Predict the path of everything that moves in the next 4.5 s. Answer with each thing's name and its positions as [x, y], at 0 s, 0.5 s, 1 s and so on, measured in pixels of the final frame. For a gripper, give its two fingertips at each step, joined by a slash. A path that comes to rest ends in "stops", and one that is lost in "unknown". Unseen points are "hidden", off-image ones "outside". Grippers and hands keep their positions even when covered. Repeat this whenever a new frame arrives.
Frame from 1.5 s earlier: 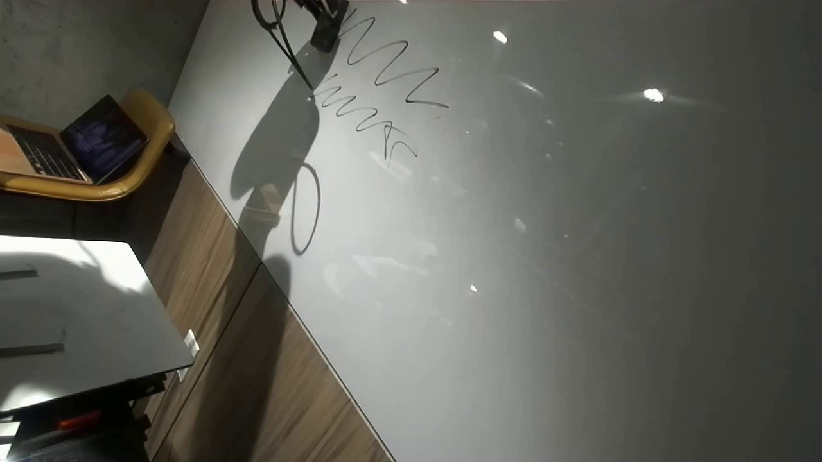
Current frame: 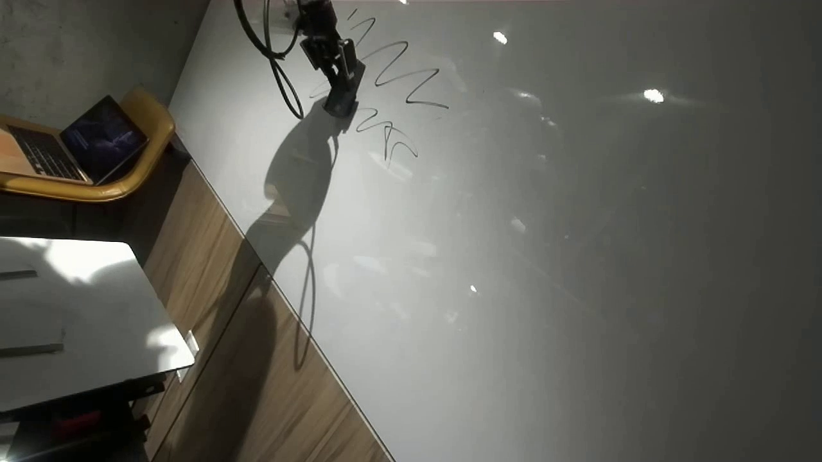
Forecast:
black whiteboard eraser: [344, 89] [398, 154] [403, 132] [404, 120] [406, 118] [393, 97] [376, 69] [364, 51] [358, 39] [351, 27]
gripper: [352, 88]/[338, 86] [405, 154]/[387, 151] [423, 152]/[401, 142] [413, 112]/[390, 103] [411, 127]/[391, 118] [424, 95]/[405, 87] [396, 70]/[379, 61] [368, 57]/[353, 47] [363, 35]/[346, 25] [358, 25]/[340, 17]

